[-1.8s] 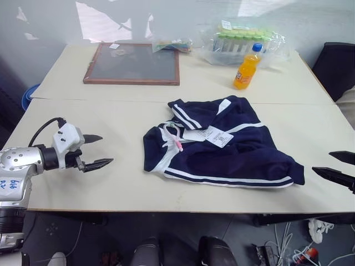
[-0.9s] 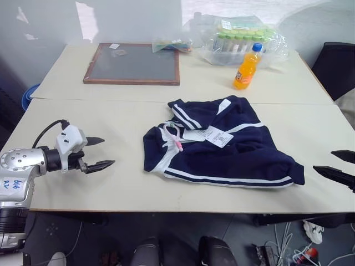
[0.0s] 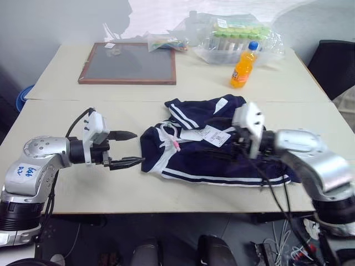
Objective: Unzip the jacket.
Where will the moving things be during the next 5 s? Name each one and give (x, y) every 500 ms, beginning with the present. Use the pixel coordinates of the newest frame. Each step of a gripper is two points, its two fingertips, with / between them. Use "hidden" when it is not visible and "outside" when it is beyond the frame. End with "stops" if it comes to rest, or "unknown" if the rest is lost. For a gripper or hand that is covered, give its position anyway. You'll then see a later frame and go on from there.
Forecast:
navy jacket with white stripes: (220, 145) (220, 145) (220, 145) (220, 145) (220, 145) (220, 145) (219, 145) (217, 144) (216, 144) (213, 157) (208, 172)
pink loop-handled toothbrush: (174, 136) (170, 135) (169, 134) (169, 134) (253, 120) (311, 140) (318, 145) (318, 145) hidden hidden (321, 146)
white paper tags: (209, 136) (209, 136) (209, 136) (209, 136) (209, 136) (209, 136) (208, 135) (206, 135) (205, 136) (199, 149) (194, 162)
left gripper: (138, 136)/(145, 159) (136, 139)/(145, 162) (138, 137)/(147, 161) (140, 135)/(149, 159) (164, 128)/(171, 155) (178, 129)/(183, 158) (176, 141)/(178, 168) (171, 155)/(169, 180) (165, 163)/(165, 176) (152, 182)/(151, 186) (142, 192)/(140, 195)
right gripper: (204, 121)/(196, 152) (172, 141)/(167, 151) (176, 141)/(172, 147) (179, 141)/(177, 144) (263, 129)/(261, 133) (318, 139)/(312, 141) (299, 141)/(298, 154) (266, 141)/(273, 168) (261, 150)/(264, 164) (263, 172)/(264, 175) (263, 184)/(263, 188)

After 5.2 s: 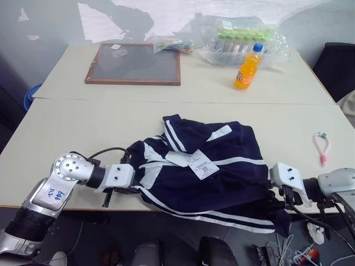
navy jacket with white stripes: (206, 174) (204, 176) (201, 174) (199, 173) stops
white paper tags: (194, 163) (194, 163) (194, 163) (192, 162) (191, 159) (189, 157) (199, 150) (209, 146) (203, 152) (202, 151) (207, 148)
left gripper: (141, 189)/(140, 192) (141, 169)/(139, 193) (150, 159)/(147, 180) (156, 156)/(154, 176) (157, 158)/(155, 177) stops
right gripper: (261, 183)/(261, 186) (260, 165)/(265, 197) (216, 160)/(217, 179) (190, 160)/(191, 173) (187, 157)/(188, 168) (183, 155)/(184, 163) (190, 153)/(190, 157) (202, 150)/(202, 157) (206, 149)/(205, 161) (203, 145)/(200, 159) (201, 147)/(201, 151)

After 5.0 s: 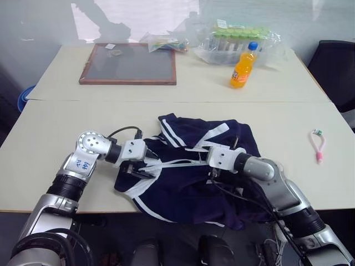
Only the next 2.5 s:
white paper tags: (207, 148) (248, 150) (295, 133) (316, 136) (300, 134) (278, 140)
left gripper: (159, 158)/(156, 177) (161, 158)/(158, 177) (163, 157)/(160, 176) (163, 157)/(160, 176) (146, 149)/(144, 170) (120, 138)/(121, 161)
right gripper: (201, 147)/(201, 151) (255, 146)/(255, 150) (316, 137)/(315, 140) (335, 137)/(334, 146) (320, 138)/(317, 157) (312, 142)/(307, 166)

